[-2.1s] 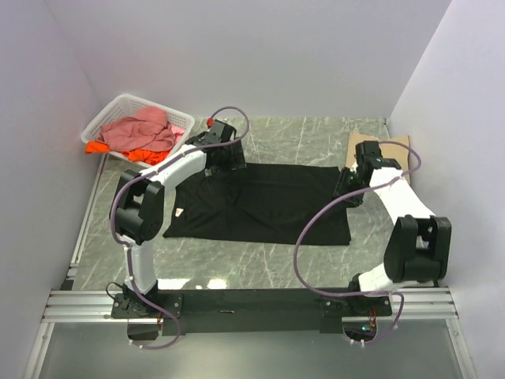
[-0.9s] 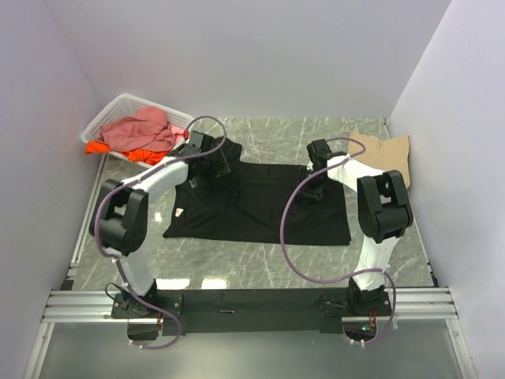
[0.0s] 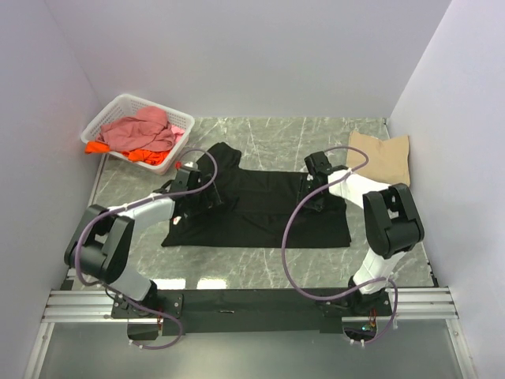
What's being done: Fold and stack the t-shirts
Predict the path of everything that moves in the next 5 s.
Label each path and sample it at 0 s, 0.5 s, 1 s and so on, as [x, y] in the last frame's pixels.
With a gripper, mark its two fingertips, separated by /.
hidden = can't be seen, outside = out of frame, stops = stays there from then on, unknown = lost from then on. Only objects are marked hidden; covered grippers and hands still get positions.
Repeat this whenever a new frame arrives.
black t-shirt: [253, 206] [250, 220] stops
robot's left gripper: [202, 210]/[222, 201] [195, 227]/[215, 216] [194, 230]/[214, 219] [198, 212]/[220, 202] [209, 161]/[230, 152] [202, 155]/[220, 148] [205, 161]/[218, 157] [210, 160]/[212, 159] stops
robot's right gripper: [296, 211]/[305, 213] [295, 224]/[304, 226] [293, 226]/[303, 228] [294, 219]/[304, 221] [292, 204]/[302, 207] [294, 219]/[304, 222] [292, 209]/[303, 212] [314, 183]/[324, 186] [328, 185]/[338, 189] [330, 184]/[339, 187] [333, 187]/[337, 188]

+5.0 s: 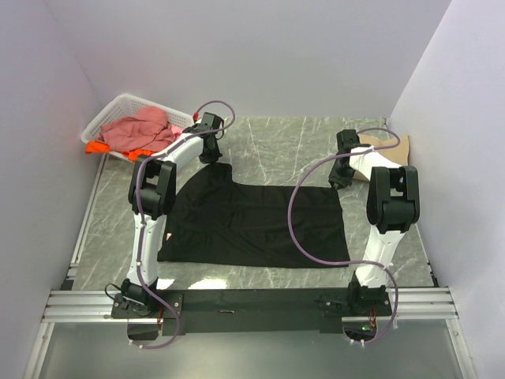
black t-shirt: [249, 223] [249, 223] [250, 220] [250, 218] [251, 219] [252, 224] [253, 230] stops
robot's left gripper: [214, 161]/[214, 161] [215, 161]/[215, 161] [212, 153]/[212, 153] [210, 148]/[210, 148] [208, 145]/[208, 145] [201, 174]/[201, 174] [200, 200]/[200, 200] [193, 212]/[194, 212] [179, 222]/[200, 215] [191, 213]/[207, 208] [175, 218]/[192, 209]
robot's right gripper: [333, 187]/[337, 188] [332, 189]/[332, 189] [335, 180]/[335, 180] [338, 179]/[338, 179] [343, 176]/[343, 176] [345, 203]/[345, 203] [347, 222]/[347, 222] [347, 226]/[347, 226] [343, 222]/[356, 228] [311, 211]/[322, 214] [236, 212]/[246, 212]

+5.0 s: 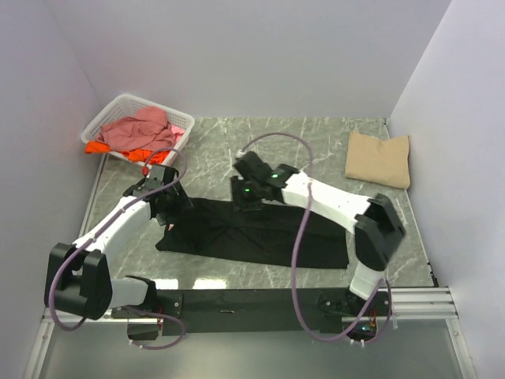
robot's left gripper: [175, 219]/[191, 209] [186, 202]/[200, 193] [191, 202]/[203, 194] [191, 201]/[203, 193] [191, 201]/[203, 193] [191, 200]/[203, 193] [191, 197]/[203, 190] [187, 190]/[202, 181] [194, 208]/[208, 197] [192, 208]/[207, 197] [203, 186]/[218, 178]
robot's right gripper: [231, 212]/[241, 211] [211, 227]/[220, 225] [209, 225]/[218, 223] [212, 227]/[217, 226] [224, 234]/[224, 234] [227, 247]/[229, 246] [234, 252]/[242, 247] [282, 214]/[292, 214] [297, 224]/[307, 225] [298, 224]/[308, 225] [297, 232]/[306, 233]

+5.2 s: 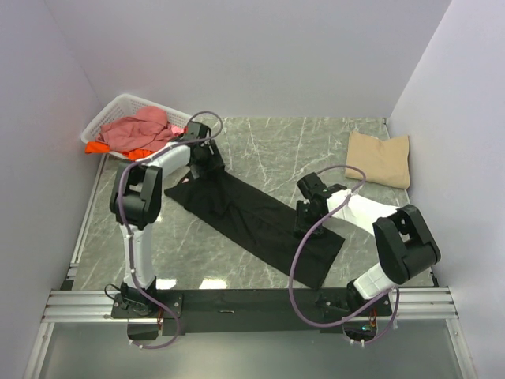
black t-shirt: [257, 223] [257, 220] [256, 220] [257, 218] [258, 216] [253, 207] [249, 201] stops
robot's left gripper: [208, 177]/[224, 169] [222, 162]/[240, 156] [208, 169]/[230, 161] [211, 188]/[232, 181] [219, 175]/[239, 168] [230, 160]/[249, 155] [234, 154]/[253, 149] [219, 146]/[240, 140] [206, 219]/[229, 213] [197, 242]/[221, 234] [198, 254]/[221, 247]
robot's right gripper: [294, 237]/[303, 239] [284, 243]/[294, 244] [287, 231]/[295, 231] [295, 248]/[302, 248] [286, 258]/[293, 257] [264, 257]/[271, 256] [255, 252]/[262, 251] [253, 239]/[263, 237] [280, 263]/[291, 262] [276, 265]/[287, 265] [277, 272]/[280, 272]

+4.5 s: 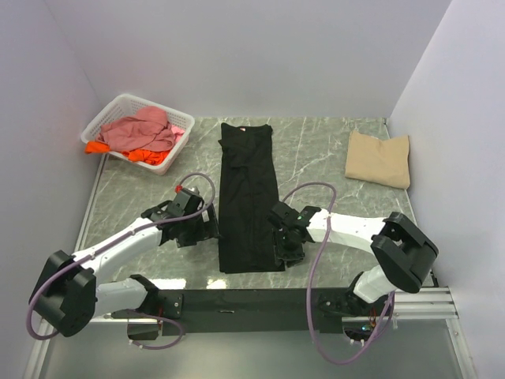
black t-shirt: [249, 201] [249, 202] [249, 202] [249, 202] [249, 202] [249, 201] [249, 197] [249, 193] [248, 185] [247, 177] [247, 171]
robot's left gripper: [197, 242]/[221, 235] [199, 256]/[221, 249] [206, 266]/[224, 262] [214, 269]/[228, 268] [221, 272]/[228, 271] [227, 272]/[227, 272] [226, 273]/[226, 273] [229, 255]/[229, 255] [226, 221]/[226, 221] [222, 197]/[222, 197] [223, 179]/[223, 179]
robot's right gripper: [276, 266]/[287, 266] [277, 273]/[279, 273] [277, 273]/[278, 273] [277, 274]/[278, 274] [276, 274]/[278, 273] [275, 271]/[277, 271] [281, 268]/[282, 268] [271, 247]/[271, 247] [270, 216]/[270, 216] [271, 192]/[271, 192] [271, 176]/[271, 176]

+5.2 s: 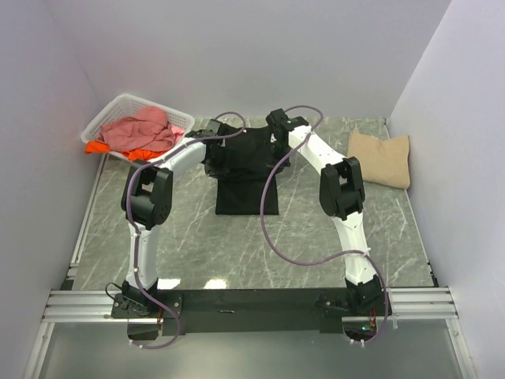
black t-shirt: [247, 171] [247, 171] [247, 171] [247, 176] [249, 197] [249, 207] stops
robot's left gripper: [223, 178]/[223, 178] [209, 176]/[233, 172] [244, 192]/[267, 191] [252, 210]/[275, 212] [250, 238]/[272, 245] [238, 239]/[262, 244] [228, 250]/[252, 254] [226, 251]/[249, 256] [223, 252]/[247, 256] [217, 226]/[242, 226] [203, 242]/[228, 240]
robot's right gripper: [270, 176]/[271, 176] [267, 173]/[278, 174] [273, 177]/[284, 179] [280, 194]/[291, 195] [270, 198]/[282, 199] [246, 224]/[257, 223] [240, 228]/[250, 227] [245, 209]/[256, 209] [251, 176]/[261, 177] [267, 214]/[278, 215] [264, 249]/[276, 250]

